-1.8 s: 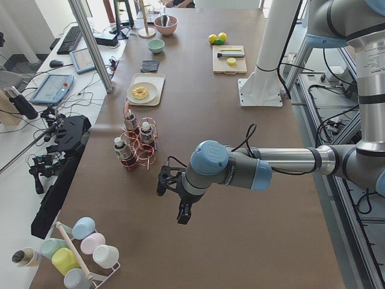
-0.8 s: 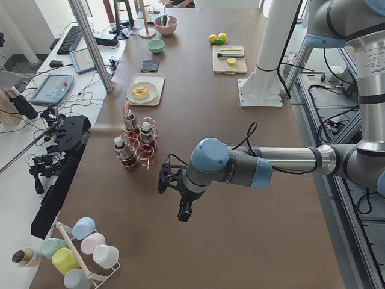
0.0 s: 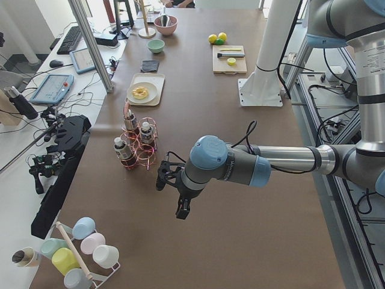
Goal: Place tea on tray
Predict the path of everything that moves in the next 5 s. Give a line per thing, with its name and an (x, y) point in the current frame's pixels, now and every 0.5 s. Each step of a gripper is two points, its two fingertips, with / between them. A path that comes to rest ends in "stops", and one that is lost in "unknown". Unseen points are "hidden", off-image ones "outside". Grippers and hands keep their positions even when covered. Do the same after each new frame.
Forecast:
robot's left gripper: (179, 214)/(183, 190) (179, 212)/(183, 188) (182, 210)/(186, 187) (179, 206)/(184, 183) (176, 199)/(181, 177) (174, 196)/(179, 175) (163, 159)/(166, 140) (161, 133)/(163, 116) (156, 131)/(158, 116) (146, 133)/(149, 120) (145, 133)/(148, 123)

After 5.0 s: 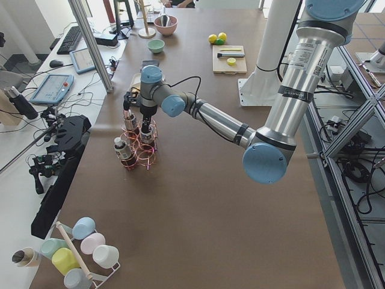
tea bottle with white cap: (147, 136) (146, 131) (145, 127) (147, 119) (159, 103) (170, 88) (180, 78) (187, 78) (194, 78) stops
robot's left gripper: (145, 133)/(148, 123) (145, 130)/(146, 125) (141, 120)/(142, 115) (144, 110)/(146, 104) (153, 90)/(154, 85) (169, 72)/(169, 68) (181, 67)/(181, 63) (191, 68)/(191, 65) (195, 68)/(195, 65) stops

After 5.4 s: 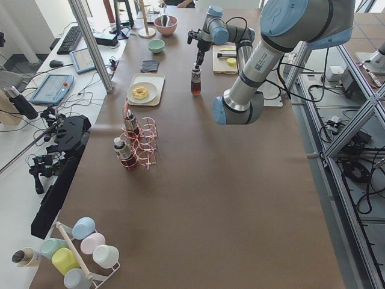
robot's left gripper: (196, 70)/(196, 67) (197, 70)/(197, 66) (195, 67)/(196, 60) (181, 71)/(182, 64) (168, 90)/(171, 82) (161, 111)/(165, 102) (158, 119)/(163, 108) (158, 118)/(163, 107) (158, 119)/(163, 108) (158, 119)/(163, 108) (161, 121)/(166, 109)
robot's right gripper: (196, 5)/(192, 1) (195, 4)/(192, 1) (185, 9)/(183, 5) (177, 20)/(176, 16) (182, 42)/(184, 38) (189, 55)/(191, 50) (192, 66)/(193, 59) (193, 73)/(194, 65) (194, 75)/(194, 70) (187, 68)/(188, 65) (170, 55)/(170, 52)

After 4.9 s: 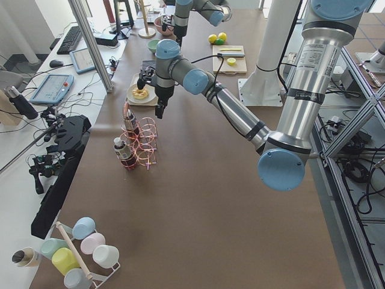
robot's left gripper: (160, 119)/(165, 107) (163, 129)/(167, 117) (165, 137)/(169, 123) (164, 140)/(169, 126) (165, 139)/(170, 125) (165, 142)/(169, 127) (161, 158)/(166, 143) (158, 167)/(164, 150) (159, 173)/(165, 154) (163, 194)/(167, 173) (166, 207)/(170, 185)
robot's right gripper: (176, 59)/(177, 56) (152, 52)/(152, 49) (143, 57)/(143, 54) (143, 60)/(143, 57) (142, 61)/(142, 58) (142, 58)/(144, 51) (153, 36)/(154, 31) (170, 16)/(169, 11) (184, 5)/(182, 1) (187, 4)/outside (187, 3)/outside

